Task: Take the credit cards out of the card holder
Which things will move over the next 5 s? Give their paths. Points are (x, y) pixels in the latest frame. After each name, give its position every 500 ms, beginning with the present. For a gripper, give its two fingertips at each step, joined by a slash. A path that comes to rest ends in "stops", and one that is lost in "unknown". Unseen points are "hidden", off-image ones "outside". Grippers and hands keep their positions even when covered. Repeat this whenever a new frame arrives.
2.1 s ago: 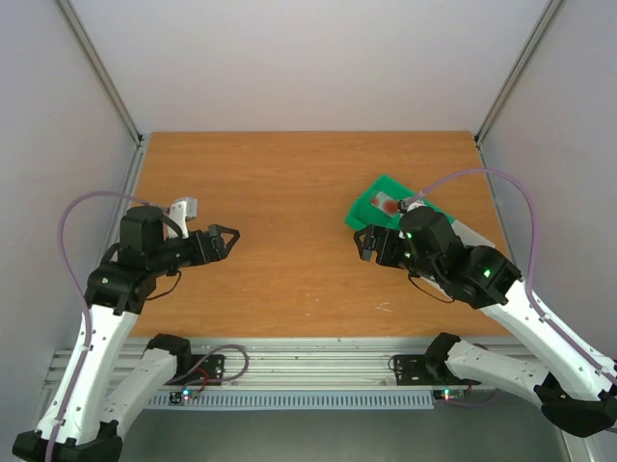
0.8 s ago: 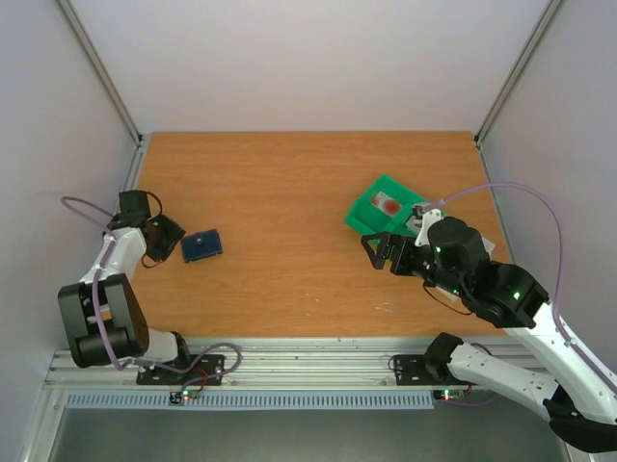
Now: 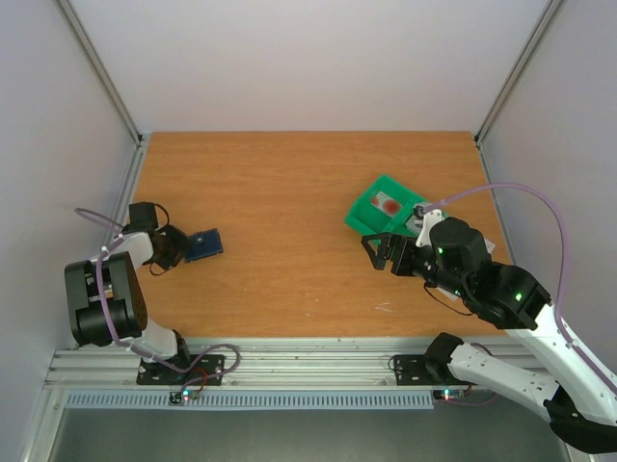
dark blue card holder: (202, 244) (211, 240) (237, 251) (273, 277) (299, 297) (303, 300) (303, 300) (303, 300) (304, 300) (309, 300) (304, 298)
robot's left gripper: (184, 252)/(191, 244) (196, 244)/(196, 244) (220, 252)/(220, 252) (258, 269)/(258, 269) (287, 288)/(289, 286) (274, 287)/(282, 282) (273, 297)/(279, 291) (277, 297)/(282, 291) (280, 295)/(284, 290) (277, 297)/(282, 291) (278, 291)/(287, 282)
robot's right gripper: (359, 246)/(394, 233) (360, 247)/(394, 234) (359, 249)/(393, 235) (339, 264)/(365, 251) (318, 278)/(333, 267) (306, 298)/(314, 289) (299, 296)/(305, 289) (299, 296)/(305, 288) (301, 290)/(302, 289) (308, 288)/(308, 288) (304, 286)/(304, 286)

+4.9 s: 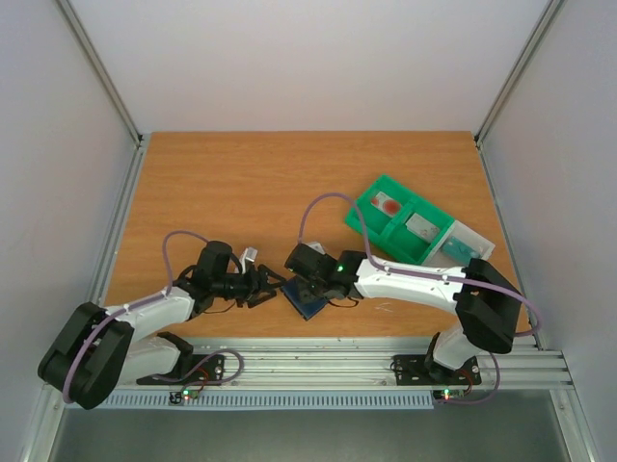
dark blue card holder: (305, 297) (301, 300) (301, 305) (302, 305) (300, 304) (293, 310) (302, 310) stops
robot's left gripper: (277, 292)/(287, 282) (282, 288)/(286, 284) (284, 288)/(284, 288) (271, 284)/(287, 276) (264, 296)/(282, 288) (265, 304)/(279, 296) (264, 304)/(277, 298) (269, 304)/(278, 299) (283, 294)/(283, 294) stops
robot's right gripper: (305, 286)/(305, 286) (302, 289)/(302, 289) (308, 291)/(308, 291) (317, 290)/(317, 290) (304, 288)/(304, 288) (314, 286)/(314, 286) (337, 299)/(337, 299) (338, 300)/(338, 300) (332, 296)/(342, 292) (302, 293)/(317, 286) (293, 307)/(309, 298)

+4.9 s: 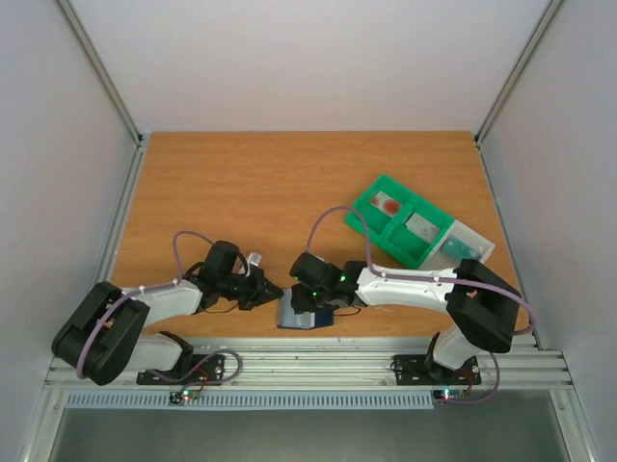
robot's left gripper: (284, 294)/(284, 294) (277, 294)/(281, 290) (273, 293)/(284, 285) (274, 290)/(286, 280) (271, 296)/(279, 290) (275, 298)/(283, 292) (278, 297)/(284, 291) (279, 298)/(285, 292) (281, 298)/(286, 294) (285, 295)/(285, 295) (297, 287)/(297, 287)
robot's right gripper: (292, 306)/(309, 297) (300, 308)/(311, 301) (300, 305)/(307, 301) (297, 306)/(311, 298) (300, 302)/(311, 296) (308, 305)/(317, 300) (309, 305)/(317, 301) (309, 305)/(317, 301) (310, 305)/(318, 301) (312, 300)/(321, 295) (327, 309)/(335, 305)

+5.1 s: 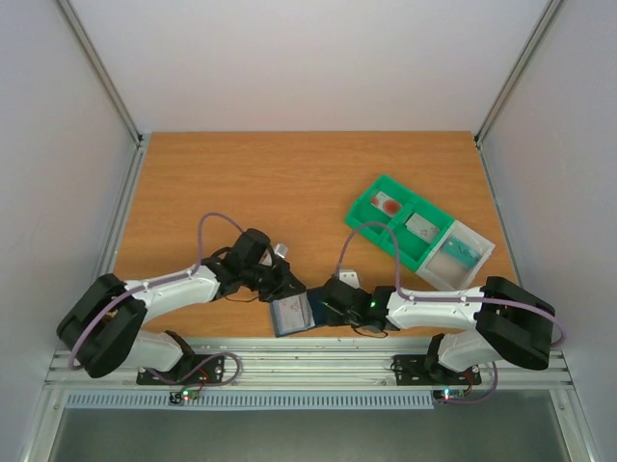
white credit card with red pattern: hidden (314, 307) (314, 307) (314, 307) (310, 306) (309, 306) (309, 306) (307, 306) (293, 304) (292, 308) (314, 324)
robot's left gripper: (306, 290)/(306, 290) (311, 291)/(316, 288) (296, 297)/(302, 294) (283, 308)/(289, 306) (283, 293)/(289, 290) (292, 297)/(297, 294) (298, 294)/(298, 294) (295, 292)/(295, 292) (285, 289)/(285, 289) (287, 288)/(287, 288) (298, 297)/(298, 297)
robot's right gripper: (327, 309)/(335, 306) (331, 304)/(340, 300) (317, 298)/(323, 295) (320, 306)/(323, 305) (318, 306)/(320, 305) (317, 306)/(319, 305) (317, 306)/(319, 305) (317, 306)/(319, 305) (318, 306)/(321, 305) (315, 290)/(321, 284) (311, 302)/(316, 290)

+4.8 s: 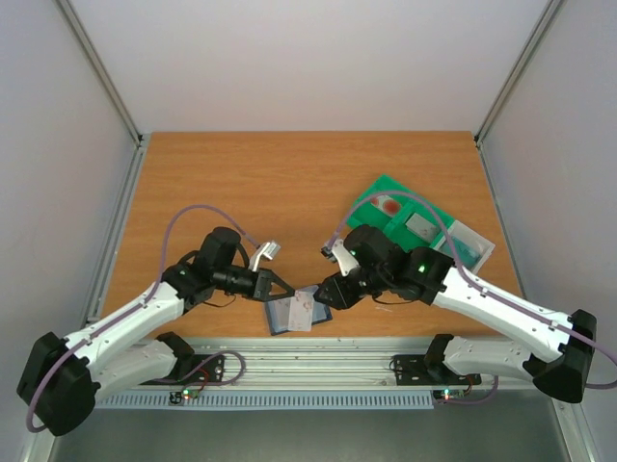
white credit card with red pattern: (301, 311) (340, 350) (343, 353) (343, 353) (343, 354) (341, 355) (336, 353) (337, 337) (343, 313) (350, 305) (345, 295)
robot's left gripper: (295, 293)/(295, 293) (298, 293)/(299, 293) (300, 309)/(310, 310) (316, 338)/(329, 339) (322, 343)/(334, 343) (329, 348)/(338, 346) (330, 347)/(333, 346) (325, 327)/(337, 327) (312, 300)/(322, 311) (321, 296)/(327, 316) (331, 296)/(336, 313)
robot's right gripper: (315, 299)/(320, 289) (310, 294)/(317, 284) (346, 312)/(361, 307) (349, 329)/(366, 327) (349, 339)/(363, 337) (343, 341)/(354, 339) (341, 338)/(341, 338) (340, 326)/(340, 326) (354, 295)/(354, 295) (363, 292)/(363, 292) (357, 283)/(357, 283)

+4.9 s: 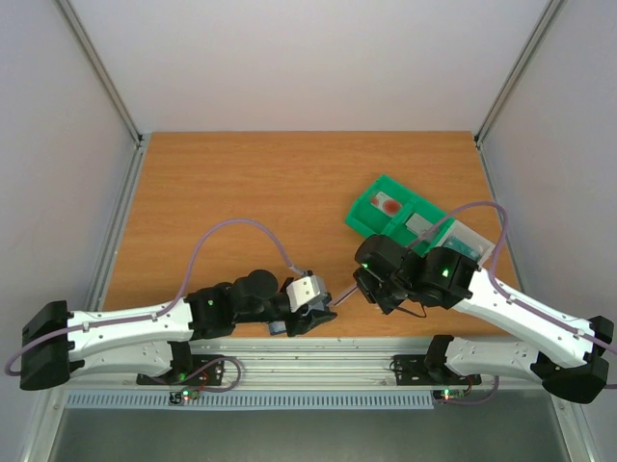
white credit card with red pattern: (345, 295) (343, 294) (338, 286) (324, 268) (323, 266) (324, 269) (325, 269) (328, 263) (341, 240) (372, 212) (407, 219)
robot's left gripper: (331, 297)/(336, 315) (333, 301)/(333, 301) (328, 297)/(328, 297) (310, 273)/(310, 273) (309, 269)/(309, 269) (308, 274)/(308, 274) (307, 273)/(307, 273) (305, 272)/(308, 273) (267, 260)/(293, 266) (252, 287)/(281, 289) (257, 301)/(284, 300)
robot's right gripper: (357, 283)/(357, 283) (356, 282)/(356, 282) (359, 276)/(377, 287) (349, 280)/(367, 272) (335, 285)/(347, 274) (334, 273)/(340, 269) (335, 275)/(336, 274) (338, 273)/(338, 273) (347, 248)/(347, 248) (368, 211)/(368, 211) (418, 204)/(418, 204)

